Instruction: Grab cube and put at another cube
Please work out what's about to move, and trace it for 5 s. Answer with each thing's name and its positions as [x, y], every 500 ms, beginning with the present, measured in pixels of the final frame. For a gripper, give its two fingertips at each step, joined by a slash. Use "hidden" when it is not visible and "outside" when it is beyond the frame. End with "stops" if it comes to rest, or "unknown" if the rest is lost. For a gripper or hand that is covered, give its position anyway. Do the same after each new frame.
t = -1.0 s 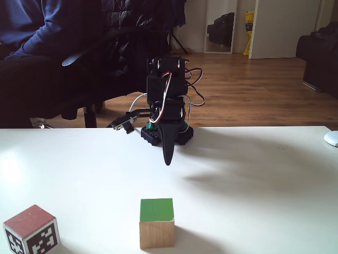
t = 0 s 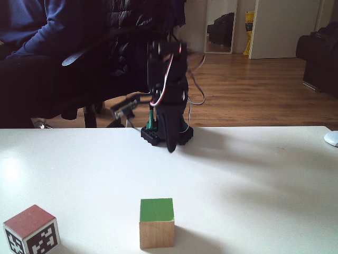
wooden cube with green top: [157, 223] [157, 223] [157, 223] [157, 223] [157, 223] [157, 222] [151, 215] [125, 191] [83, 194] [72, 192] [37, 170]
gripper: [172, 155]/[173, 154] [174, 171]/[175, 182] [167, 177]/[167, 196] [162, 199]/[162, 227] [160, 215]/[159, 249] [164, 222]/[164, 253] [164, 221]/[162, 242] [136, 195]/[127, 212] [99, 199]/[80, 216] [87, 196]/[66, 213] [56, 181]/[27, 191]

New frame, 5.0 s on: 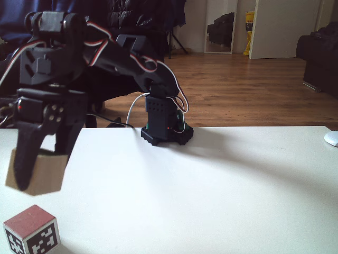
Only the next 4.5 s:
wooden cube with green top: [37, 170] [46, 181] [49, 194] [43, 197] [34, 198] [32, 202] stops
gripper: [56, 181]/[27, 191] [62, 187]/[34, 197] [67, 203]/[39, 216] [60, 206]/[31, 220] [51, 206]/[22, 219] [52, 205]/[10, 223] [53, 188]/outside [145, 139]/[127, 146] [168, 169]/[165, 173] [174, 166]/[174, 166]

